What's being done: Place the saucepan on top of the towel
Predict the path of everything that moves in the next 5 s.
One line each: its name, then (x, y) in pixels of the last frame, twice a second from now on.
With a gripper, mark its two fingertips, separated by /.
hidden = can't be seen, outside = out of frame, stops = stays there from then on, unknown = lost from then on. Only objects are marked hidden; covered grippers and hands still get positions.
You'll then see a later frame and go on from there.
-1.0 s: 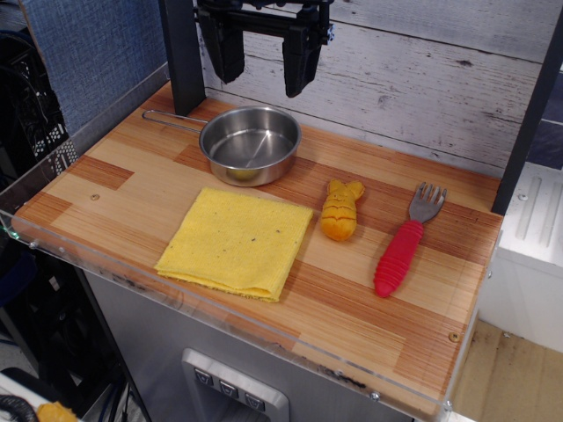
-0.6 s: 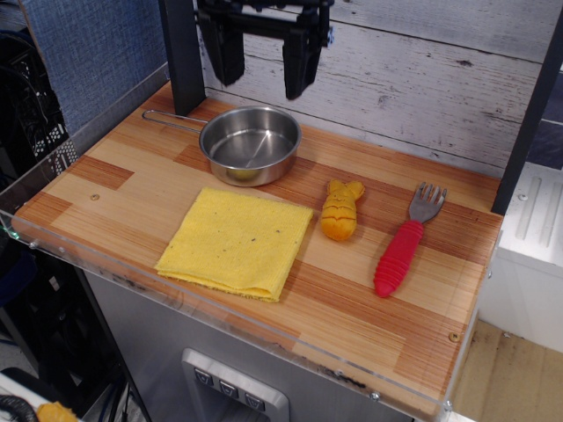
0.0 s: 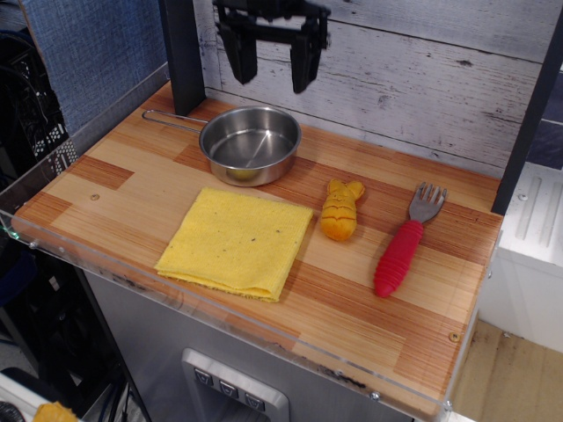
steel saucepan: (247, 145) (247, 145) (247, 145) (247, 145) (234, 153) (201, 131) (153, 93) (214, 180) (212, 217) stops
black robot gripper: (245, 82)/(300, 91) (245, 122)/(298, 135) (253, 147)/(307, 162) (258, 167)/(300, 182) (271, 175)/(285, 182) (240, 144)/(255, 151) (194, 98)/(213, 104) (256, 199)/(272, 206) (251, 240)/(266, 246) (242, 237)/(265, 245) (224, 216)/(268, 231)

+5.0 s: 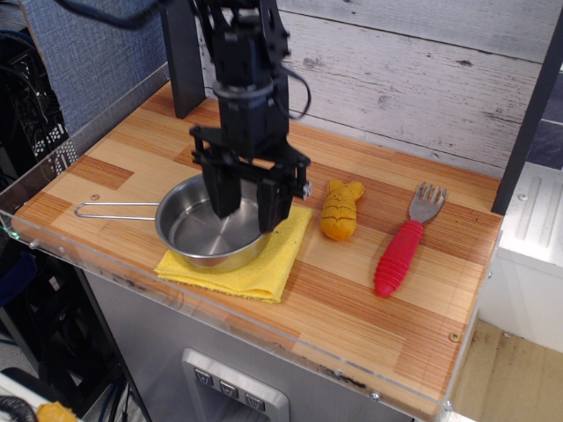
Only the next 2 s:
black robot gripper: (224, 216)/(268, 231) (196, 105)/(260, 120) (183, 43)/(249, 55) (177, 50)/(244, 63) (176, 51)/(243, 64)

